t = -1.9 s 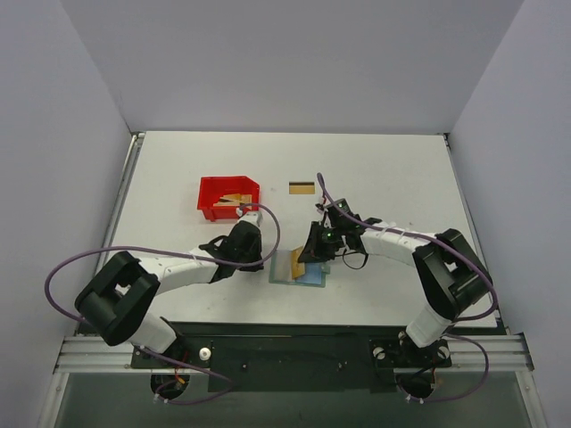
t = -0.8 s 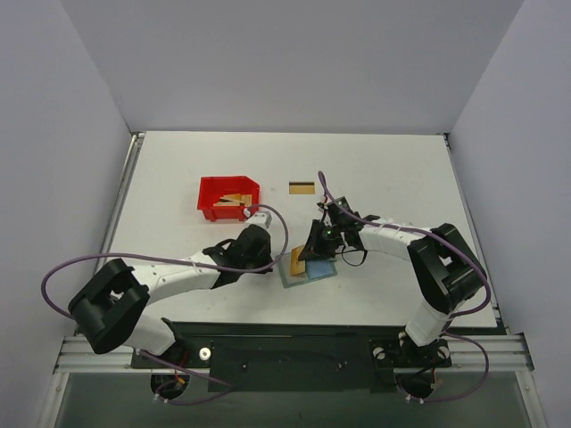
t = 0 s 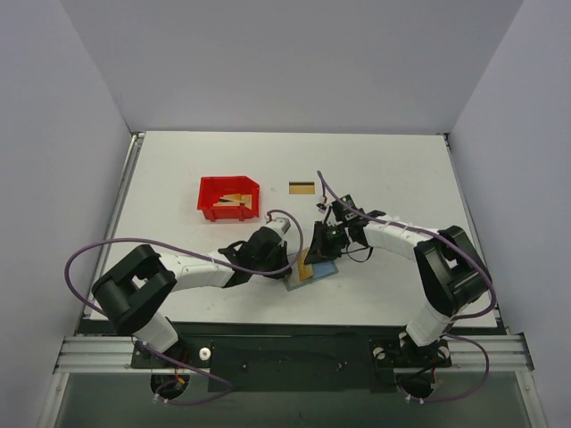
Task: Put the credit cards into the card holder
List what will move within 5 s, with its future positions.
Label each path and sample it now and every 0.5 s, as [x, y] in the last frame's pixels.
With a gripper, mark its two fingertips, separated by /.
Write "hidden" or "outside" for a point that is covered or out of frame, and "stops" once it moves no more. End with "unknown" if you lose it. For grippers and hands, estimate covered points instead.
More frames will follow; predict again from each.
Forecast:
green and blue card holder: [309, 267] [308, 267] [306, 267] [303, 267] [303, 267] [303, 268] [300, 269] [297, 269] stops
gold credit card: [305, 265] [308, 265] [309, 265] [306, 263] [305, 262] [303, 264] [299, 266] [296, 267] [292, 267] [287, 268] [283, 270]
robot's left gripper: [291, 270]/[291, 270] [291, 271]/[291, 271] [287, 271]/[287, 271] [284, 270]/[284, 270] [283, 270]/[283, 270] [283, 269]/[283, 269] [282, 269]/[282, 269] [265, 270]/[265, 270] stops
robot's right gripper: [305, 262]/[305, 262] [309, 260]/[309, 260] [310, 264]/[310, 264] [306, 260]/[306, 260] [305, 261]/[305, 261] [303, 263]/[303, 263] [299, 265]/[299, 265] [297, 266]/[297, 266] [296, 265]/[296, 265] [288, 268]/[288, 268] [284, 270]/[285, 270]

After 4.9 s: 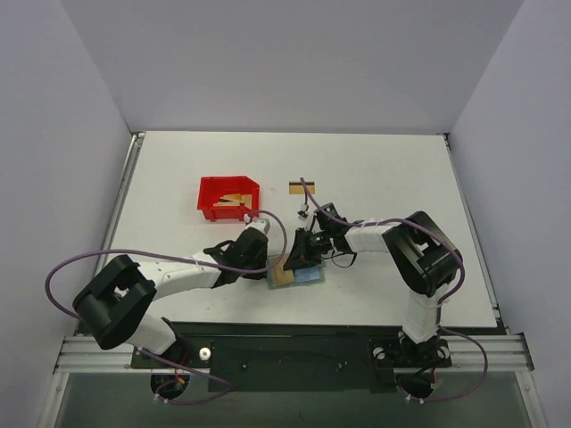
robot's left gripper: [265, 271]/[265, 271] [283, 265]/[283, 265] [281, 271]/[281, 271] [282, 272]/[282, 272] [277, 269]/[277, 269] [263, 276]/[263, 276] [263, 277]/[263, 277] [264, 277]/[264, 277] [263, 276]/[263, 276] stops
robot's right gripper: [285, 270]/[285, 270] [285, 270]/[286, 270] [285, 269]/[289, 270] [293, 267]/[297, 268] [293, 270]/[294, 270] [294, 271]/[294, 271] [288, 272]/[288, 272] [286, 273]/[286, 273] [300, 274]/[300, 274] [311, 271]/[311, 271] [309, 260]/[309, 260]

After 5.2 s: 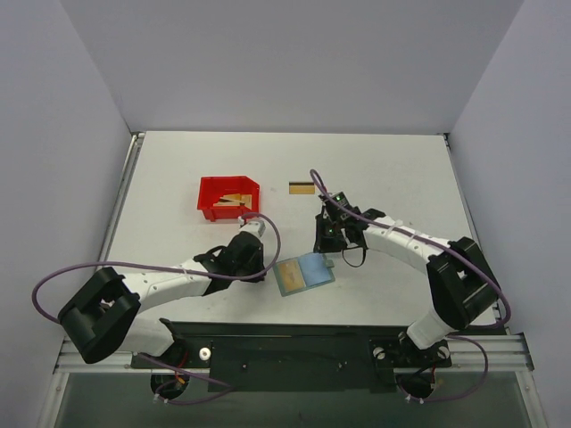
gold credit card with black stripe: [302, 188] [302, 188] [302, 188] [301, 188] [299, 191] [295, 201] [291, 218] [289, 230] [281, 240] [273, 251] [268, 263]
robot's left gripper: [264, 272]/[264, 272] [251, 252]/[251, 252] [260, 231]/[260, 231] [260, 233]/[260, 233] [258, 233]/[258, 233] [255, 233]/[255, 233] [256, 234]/[256, 234] [256, 236]/[256, 236] [252, 248]/[253, 248] [252, 258]/[252, 258] [264, 274]/[264, 274]
robot's right gripper: [315, 251]/[317, 251] [298, 189]/[303, 190] [311, 180]/[314, 182] [306, 176]/[308, 177] [302, 181]/[304, 181] [288, 192]/[289, 193] [290, 208]/[291, 208] [289, 221]/[290, 222] [284, 234]/[285, 234] [271, 245]/[272, 245] [272, 254]/[273, 254]

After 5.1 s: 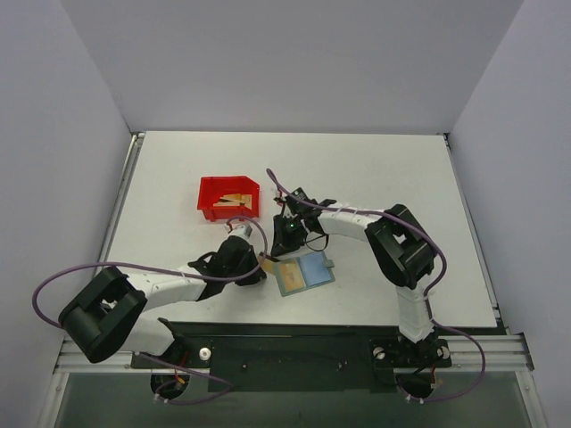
gold credit card with black stripe: [267, 265] [261, 277] [257, 292] [253, 307] [243, 297] [242, 297] [242, 297] [242, 301] [241, 304] [236, 304] [236, 304]
robot's left gripper: [264, 275]/[265, 275] [258, 282]/[258, 282] [253, 300]/[254, 300] [258, 333]/[258, 333] [248, 327]/[248, 327] [236, 281]/[237, 280] [247, 282]/[247, 282] [257, 293]/[258, 293] [253, 309]/[253, 309] [256, 284]/[256, 284] [248, 288]/[249, 288]
robot's right gripper: [272, 256]/[273, 256] [265, 269]/[266, 268] [262, 287]/[263, 287] [269, 316]/[270, 315] [282, 312]/[283, 311] [287, 297]/[288, 297] stops

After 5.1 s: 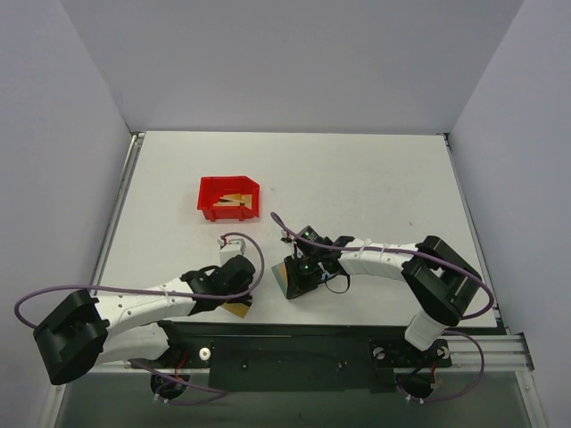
gold credit card with black stripe: [236, 304] [234, 307] [229, 309] [227, 309] [227, 309] [227, 309] [227, 312] [227, 316] stops
robot's left gripper: [247, 291]/[248, 291] [247, 301]/[248, 301] [238, 312]/[239, 312] [232, 281]/[233, 281] [222, 286]/[222, 286] [225, 289]/[225, 289] [225, 293]/[225, 293] [223, 299]/[224, 299] stops
robot's right gripper: [288, 297]/[290, 297] [288, 297]/[290, 296] [288, 297]/[290, 296] [288, 297]/[289, 297] [285, 301]/[287, 301] [278, 305]/[280, 305] [256, 314]/[260, 314] [244, 328]/[250, 328] [238, 332]/[246, 333] [234, 328]/[241, 329] [231, 328]/[235, 329]

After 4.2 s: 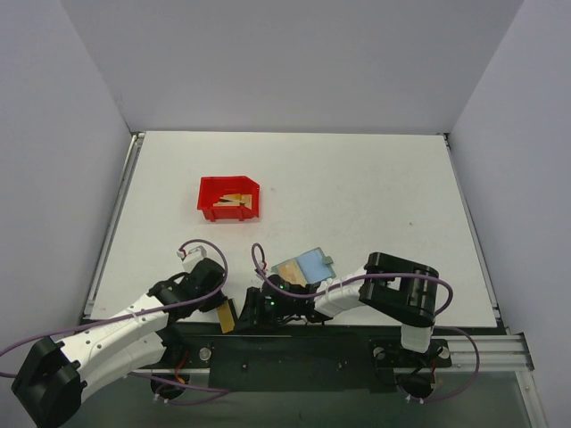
gold credit card with black stripe: [227, 316] [226, 316] [225, 317] [228, 310] [251, 271] [262, 238] [261, 222] [262, 221] [266, 223] [269, 225] [272, 226]
robot's left gripper: [223, 299]/[224, 299] [224, 299]/[224, 299] [222, 302]/[222, 302] [221, 290]/[224, 288] [222, 257]/[241, 250] [232, 224]/[248, 219] [240, 222]/[254, 220] [252, 222]/[258, 222] [259, 223]/[259, 223] [268, 228]/[268, 228] [268, 228]/[268, 228]
robot's right gripper: [236, 329]/[243, 330] [233, 328]/[239, 329] [233, 329]/[234, 329] [238, 322]/[238, 322] [261, 283]/[261, 283] [277, 241]/[277, 241] [272, 232]/[272, 232] [272, 232]/[272, 232] [274, 233]/[275, 233] [276, 233]/[277, 233] [277, 229]/[278, 229]

